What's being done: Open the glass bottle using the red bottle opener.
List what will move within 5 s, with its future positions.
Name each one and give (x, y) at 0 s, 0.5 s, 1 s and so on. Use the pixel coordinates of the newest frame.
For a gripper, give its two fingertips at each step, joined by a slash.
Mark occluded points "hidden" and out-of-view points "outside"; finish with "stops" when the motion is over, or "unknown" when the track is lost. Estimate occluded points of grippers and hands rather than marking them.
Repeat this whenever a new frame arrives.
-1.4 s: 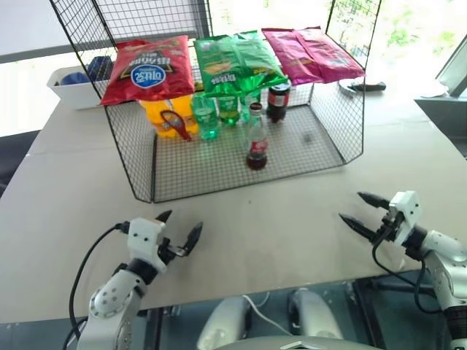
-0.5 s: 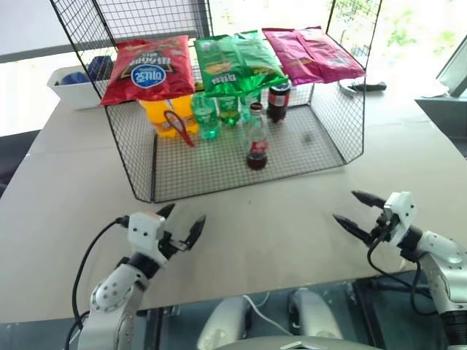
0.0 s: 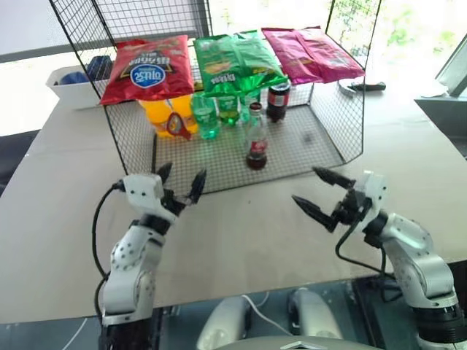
red bottle opener: (178, 126) (176, 128) (175, 129) (171, 130) (169, 125) (169, 125) (191, 130) (220, 138) (236, 144) (244, 149) (271, 143)
left gripper: (171, 162)/(205, 169) (167, 145)/(197, 149) (163, 128)/(190, 129) (157, 115)/(183, 118) (153, 105)/(182, 114) (153, 105)/(182, 114) (175, 114)/(205, 119) (204, 124)/(229, 123) (221, 131)/(241, 127) (231, 138)/(250, 134) (231, 135)/(254, 137)
right gripper: (312, 168)/(292, 195) (305, 158)/(284, 188) (298, 149)/(276, 181) (293, 143)/(271, 177) (292, 145)/(270, 178) (291, 146)/(269, 180) (289, 155)/(268, 188) (277, 160)/(256, 188) (265, 159)/(246, 181) (257, 157)/(246, 172) (278, 154)/(272, 159)

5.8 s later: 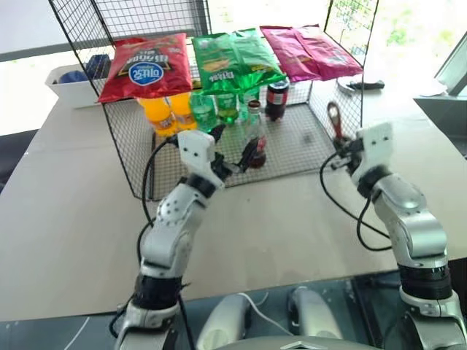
red bottle opener: (336, 123) (343, 103) (340, 102) (336, 103) (339, 97) (338, 94) (337, 93) (325, 105) (299, 137) (277, 162) (274, 161)
glass cola bottle: (255, 138) (255, 138) (255, 138) (255, 142) (261, 172) (262, 186) stops
red bottle cap: (254, 104) (254, 104) (254, 104) (255, 110) (262, 138) (261, 155) (262, 159) stops
left gripper: (225, 125)/(258, 137) (233, 125)/(263, 140) (243, 124)/(274, 135) (247, 134)/(276, 141) (254, 160)/(285, 175) (257, 164)/(290, 186) (264, 156)/(292, 182) (268, 151)/(292, 176) (265, 154)/(288, 173) (263, 157)/(285, 170) (263, 156)/(285, 169)
right gripper: (341, 136)/(335, 139) (346, 116)/(339, 119) (344, 115)/(336, 118) (341, 115)/(333, 119) (343, 110)/(335, 113) (342, 107)/(334, 110) (340, 106)/(332, 109) (331, 115)/(324, 119) (309, 139)/(304, 145) (290, 157)/(288, 165) (284, 155)/(283, 164)

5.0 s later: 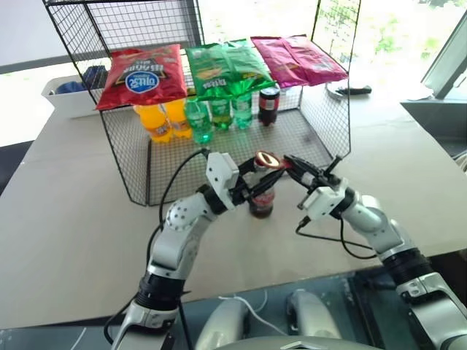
red bottle opener: (274, 161) (273, 162) (269, 161) (269, 155) (271, 149) (266, 135) (278, 116) (289, 112) (293, 117) (300, 140) (307, 169)
red bottle cap: (262, 160) (262, 160) (259, 159) (261, 156) (263, 152) hidden hidden hidden (189, 276) stops
left gripper: (263, 156)/(285, 169) (263, 156)/(285, 170) (260, 155)/(281, 167) (260, 154)/(282, 164) (262, 152)/(284, 160) (273, 150)/(289, 163) (276, 152)/(288, 166) (271, 152)/(287, 171) (263, 149)/(286, 176) (255, 155)/(279, 184) (233, 163)/(259, 194)
right gripper: (284, 155)/(283, 164) (282, 156)/(281, 165) (277, 153)/(277, 162) (279, 144)/(280, 153) (281, 133)/(284, 144) (278, 120)/(279, 131) (289, 112)/(286, 121) (299, 115)/(294, 122) (302, 121)/(297, 128) (313, 141)/(302, 151) (329, 170)/(309, 184)

